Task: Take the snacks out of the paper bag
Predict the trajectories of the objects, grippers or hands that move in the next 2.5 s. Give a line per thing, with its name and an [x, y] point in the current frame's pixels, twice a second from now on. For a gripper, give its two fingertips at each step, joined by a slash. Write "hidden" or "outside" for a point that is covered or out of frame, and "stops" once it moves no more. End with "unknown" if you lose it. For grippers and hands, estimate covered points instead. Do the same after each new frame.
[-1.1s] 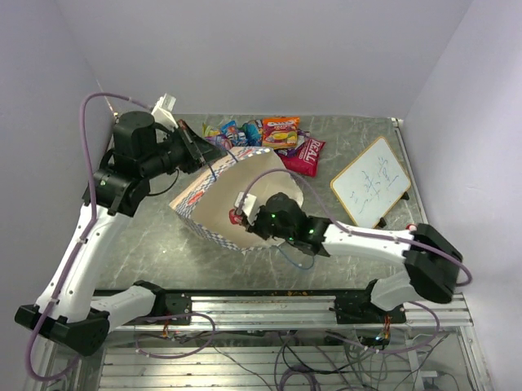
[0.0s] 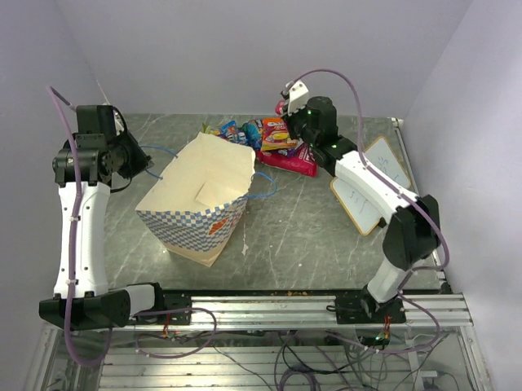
small red snack packet: [281, 109] [273, 127] [275, 133] stops
robot's left gripper: [151, 163]/[151, 163] [137, 161]/[151, 152] [132, 151]/[159, 138] [142, 141]/[168, 131] [174, 120]/[196, 114] [142, 106]/[168, 107]
robot's right gripper: [284, 118]/[285, 117] [271, 133]/[272, 132] [272, 141]/[278, 137] [275, 131]/[301, 120] [328, 130]/[363, 131] [391, 122]/[423, 128]

